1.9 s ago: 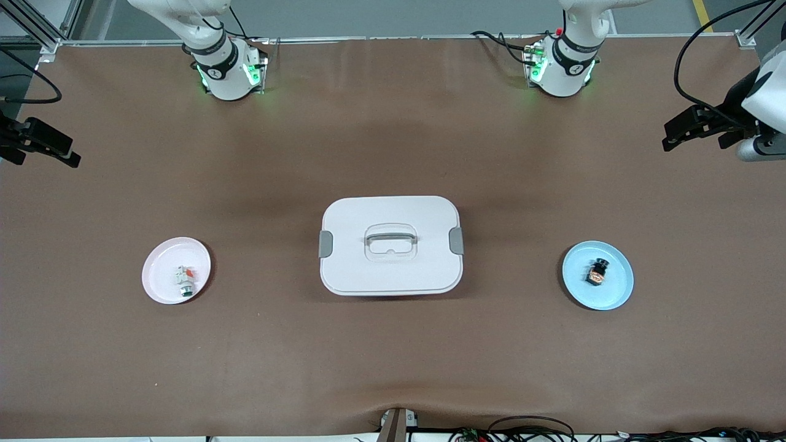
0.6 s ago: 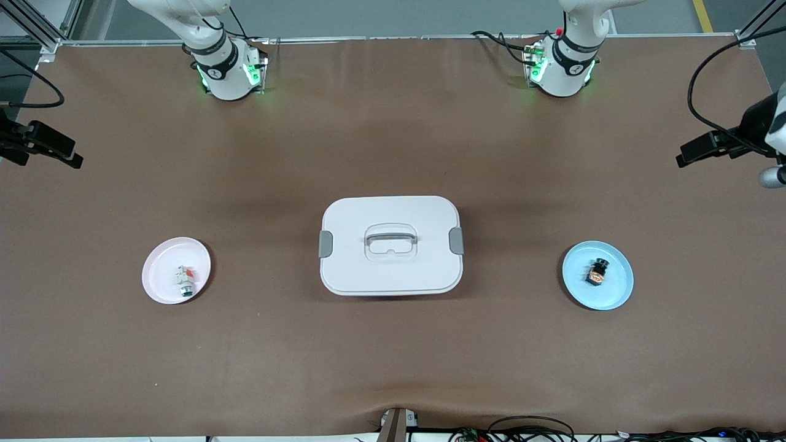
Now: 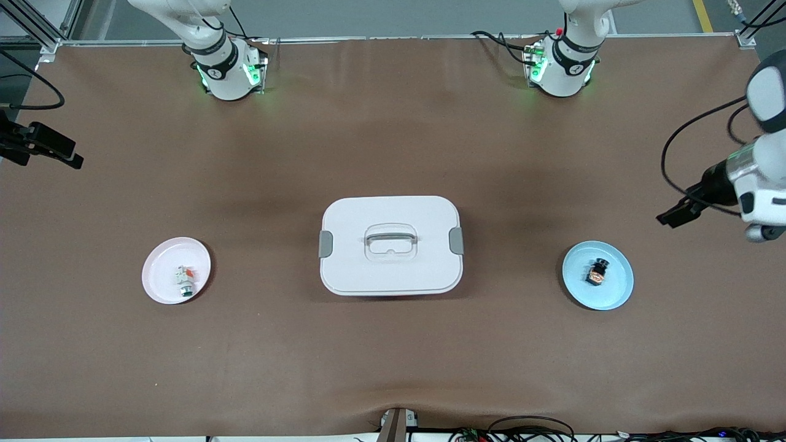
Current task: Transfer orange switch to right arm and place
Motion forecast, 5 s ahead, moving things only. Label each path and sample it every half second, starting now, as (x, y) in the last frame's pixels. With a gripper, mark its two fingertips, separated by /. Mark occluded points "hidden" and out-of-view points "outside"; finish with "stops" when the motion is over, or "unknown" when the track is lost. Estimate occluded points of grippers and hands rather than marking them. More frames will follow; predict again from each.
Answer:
orange and black switch: (598, 271) (598, 271) (598, 271) (598, 271) (598, 271) (598, 271) (598, 271) (598, 271) (597, 272) (582, 277) (529, 273)
robot's left gripper: (660, 222)/(687, 196) (635, 265)/(641, 231) (618, 281)/(622, 249) (599, 287)/(607, 256) (594, 287)/(603, 257) (593, 285)/(604, 256) (592, 284)/(605, 255) (589, 281)/(602, 254) (591, 280)/(601, 259) (577, 286)/(587, 264) (522, 286)/(531, 261)

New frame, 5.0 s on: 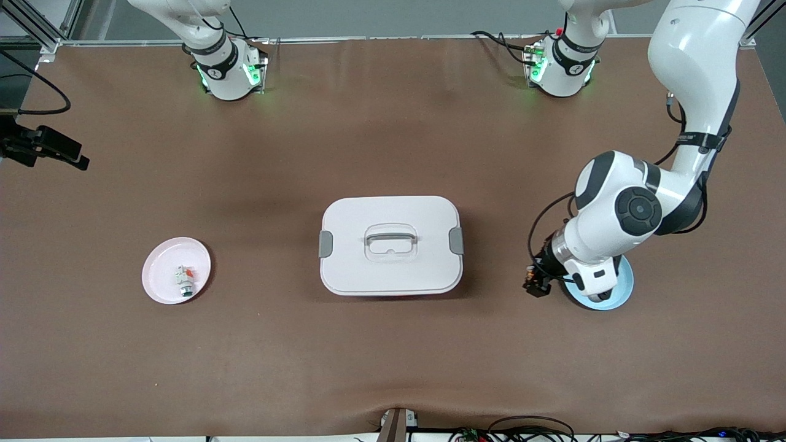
orange and black switch: (536, 276) (459, 245) (385, 223) (359, 213) (354, 210) (355, 212) (352, 210) (352, 206) stops
robot's left gripper: (528, 287)/(537, 262) (457, 267)/(465, 239) (374, 240)/(383, 212) (347, 229)/(354, 200) (343, 227)/(349, 197) (344, 229)/(350, 199) (343, 232)/(348, 202) (340, 226)/(347, 196) (342, 216)/(350, 187) stops
robot's right gripper: (37, 162)/(86, 165) (50, 161)/(97, 163) (54, 162)/(99, 163) (102, 185)/(134, 181) (198, 208)/(223, 201) (268, 202)/(295, 197) (313, 215)/(339, 212) (333, 217)/(360, 215) (328, 221)/(358, 218) (315, 221)/(348, 219) (318, 215)/(351, 213)

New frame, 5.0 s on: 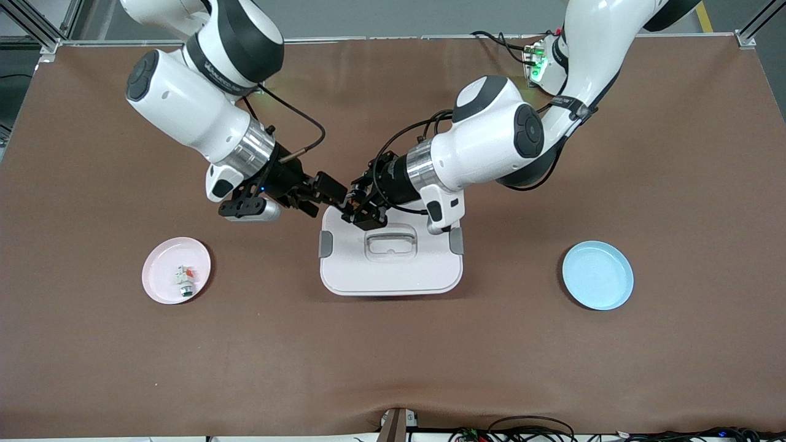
orange and black switch: (352, 203) (352, 201) (352, 201) (352, 201) (352, 201) (352, 201) (352, 201) (350, 206) (290, 225) (222, 230) (180, 239)
robot's left gripper: (344, 217)/(352, 188) (342, 216)/(350, 186) (342, 216)/(350, 186) (342, 216)/(350, 186) (342, 216)/(350, 186) (341, 216)/(349, 186) (341, 215)/(349, 185) (343, 221)/(353, 181) (368, 237)/(380, 199) (453, 260)/(470, 224) (561, 255)/(587, 223)
robot's right gripper: (318, 213)/(351, 211) (308, 191)/(343, 187) (331, 196)/(365, 191) (331, 202)/(365, 199) (333, 204)/(368, 202) (349, 204)/(366, 203) (352, 204)/(365, 203) (349, 206)/(363, 205) (284, 219)/(298, 218) (215, 222)/(230, 221) (174, 231)/(188, 231)

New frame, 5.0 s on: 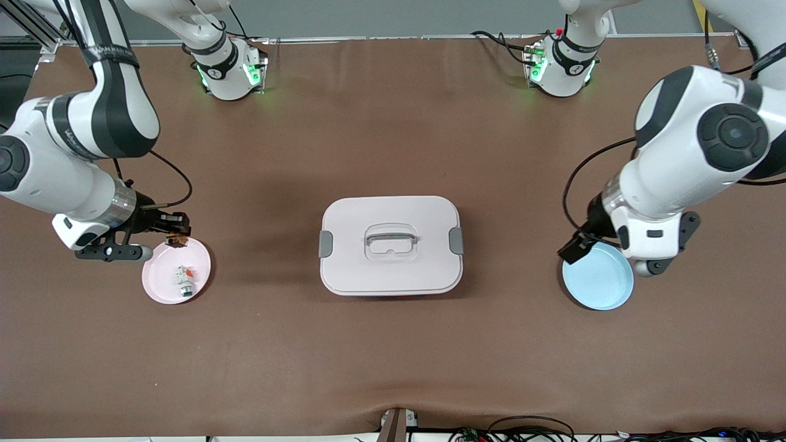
orange and black switch: (178, 239) (163, 247) (163, 250) (162, 253) (163, 255) (164, 255) (162, 260) (148, 267) (154, 269) (158, 271) (162, 273)
robot's left gripper: (564, 254)/(591, 222) (647, 231)/(685, 205) (678, 218)/(722, 197) (684, 208)/(733, 190) (688, 183)/(739, 170) (679, 162)/(732, 153) (671, 161)/(725, 154) (667, 162)/(720, 156) (666, 163)/(719, 157) (662, 167)/(714, 161) (662, 167)/(714, 161)
robot's right gripper: (173, 232)/(187, 232) (156, 241)/(170, 240) (158, 246)/(172, 245) (158, 248)/(171, 247) (159, 248)/(172, 247) (157, 252)/(170, 247) (154, 265)/(165, 254) (140, 276)/(146, 263) (147, 277)/(152, 265) (151, 280)/(156, 268) (156, 281)/(161, 270)

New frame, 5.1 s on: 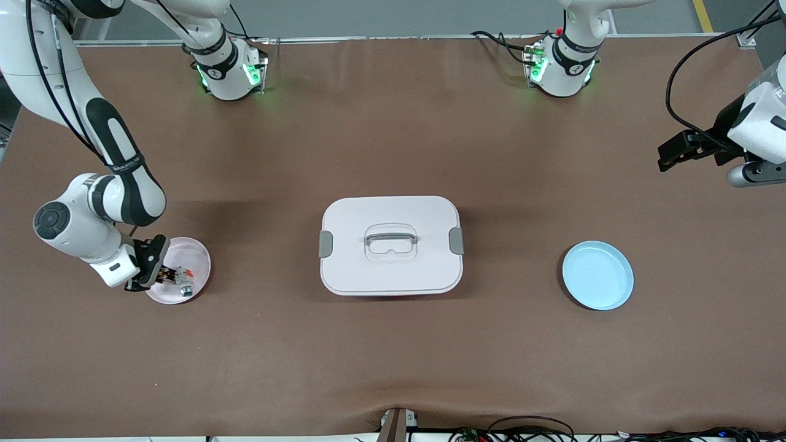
robot's right gripper: (157, 281)/(162, 270) (155, 285)/(163, 266) (150, 288)/(163, 257) (132, 285)/(151, 254) (106, 265)/(140, 245) (109, 248)/(148, 244) (70, 231)/(112, 236) (48, 213)/(93, 217) (33, 180)/(82, 183) (29, 164)/(78, 167) (30, 164)/(79, 167)

